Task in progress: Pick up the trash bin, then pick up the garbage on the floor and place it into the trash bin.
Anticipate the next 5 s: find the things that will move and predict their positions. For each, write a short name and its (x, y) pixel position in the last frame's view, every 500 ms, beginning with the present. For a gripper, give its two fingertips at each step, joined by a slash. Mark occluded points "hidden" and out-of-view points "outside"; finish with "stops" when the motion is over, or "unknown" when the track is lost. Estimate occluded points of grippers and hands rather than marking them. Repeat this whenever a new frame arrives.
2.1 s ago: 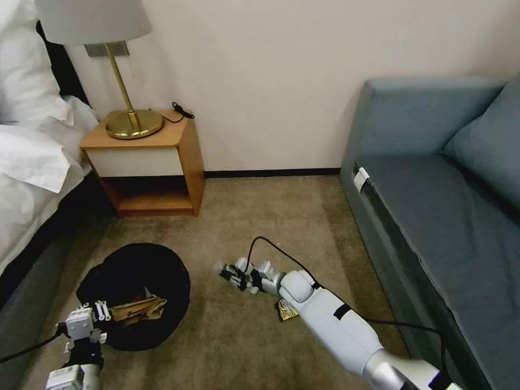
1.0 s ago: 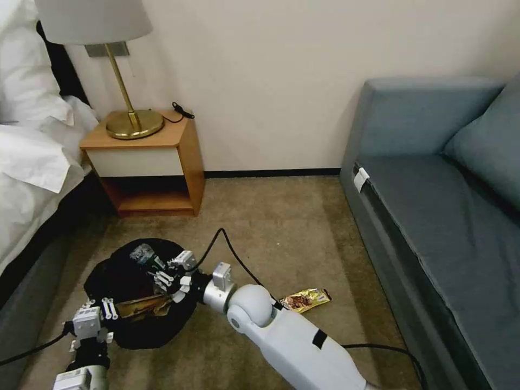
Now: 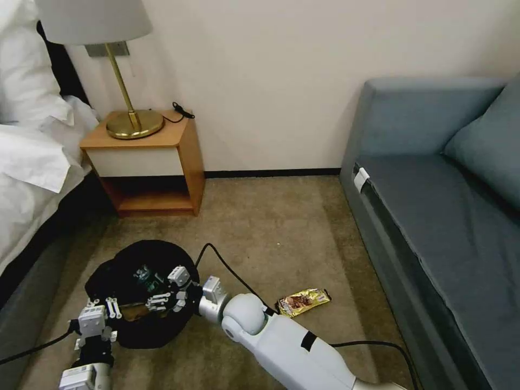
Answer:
clear plastic bottle with green label: (152, 282) (159, 284) (161, 285) (160, 285) (159, 285) (159, 286) (159, 287) (159, 287) (160, 286) (160, 288) hidden
gold snack wrapper: (303, 303) (303, 303) (303, 303) (303, 303) (303, 303) (304, 302) (304, 302) (306, 302) (301, 301) (278, 284) (232, 277)
robot's right gripper: (160, 268)/(136, 294) (195, 264)/(172, 291) (263, 272)/(247, 298) (293, 276)/(278, 299) (308, 282)/(293, 304) (313, 285)/(298, 306) (309, 290)/(301, 304) (307, 299)/(306, 301) (305, 298)/(305, 299) (281, 274)/(281, 274) (227, 253)/(227, 253)

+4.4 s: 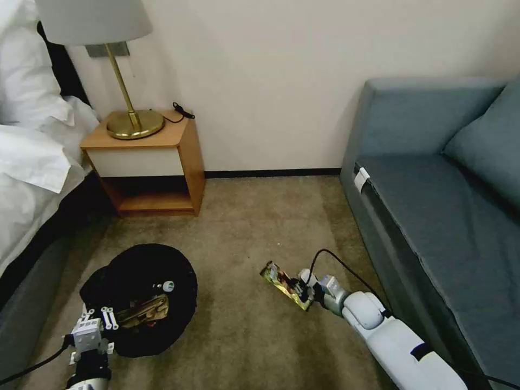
trash bin with black liner: (139, 300) (145, 294) (151, 287) (156, 283) (158, 282) (155, 283) (151, 284) (149, 281) (143, 282) (138, 281) (139, 280)
clear plastic bottle with green label: (160, 288) hidden hidden hidden hidden (176, 276) (173, 276) (171, 271) (163, 270) (157, 267) (159, 265)
gold snack wrapper: (287, 286) (242, 278) (196, 270) (165, 269) (158, 279) (161, 287) (156, 284) (154, 281) (147, 284) stops
robot's left gripper: (102, 288)/(106, 288) (105, 287)/(109, 286) (114, 276)/(117, 276) (118, 272)/(121, 271) (119, 270)/(122, 269) (117, 271)/(120, 271) (118, 274)/(122, 274) (111, 271)/(114, 270) (95, 287)/(97, 286) (98, 286)/(100, 284) (103, 288)/(104, 286)
robot's right gripper: (288, 280)/(288, 280) (240, 257)/(240, 257) (194, 254)/(194, 255) (168, 263)/(168, 264) (160, 272)/(160, 272) (173, 268)/(166, 276) (206, 253)/(184, 273) (239, 232)/(214, 247) (286, 220)/(261, 227) (295, 222)/(269, 229) (295, 223)/(269, 230)

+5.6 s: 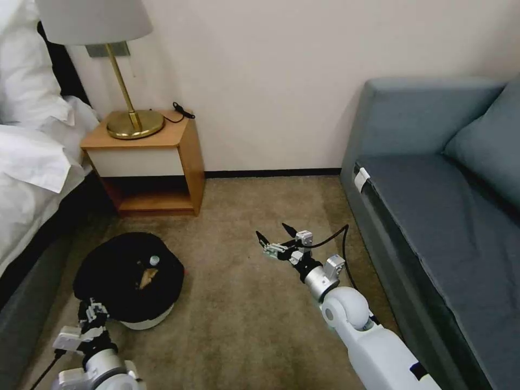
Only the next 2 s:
robot's left gripper: (84, 304)/(89, 294) (61, 310)/(86, 285) (61, 275)/(110, 259) (82, 262)/(131, 251) (85, 266)/(133, 254)
robot's right gripper: (284, 225)/(258, 232) (283, 228)/(257, 236) (305, 228)/(278, 233) (330, 227)/(301, 227) (332, 228)/(303, 226)

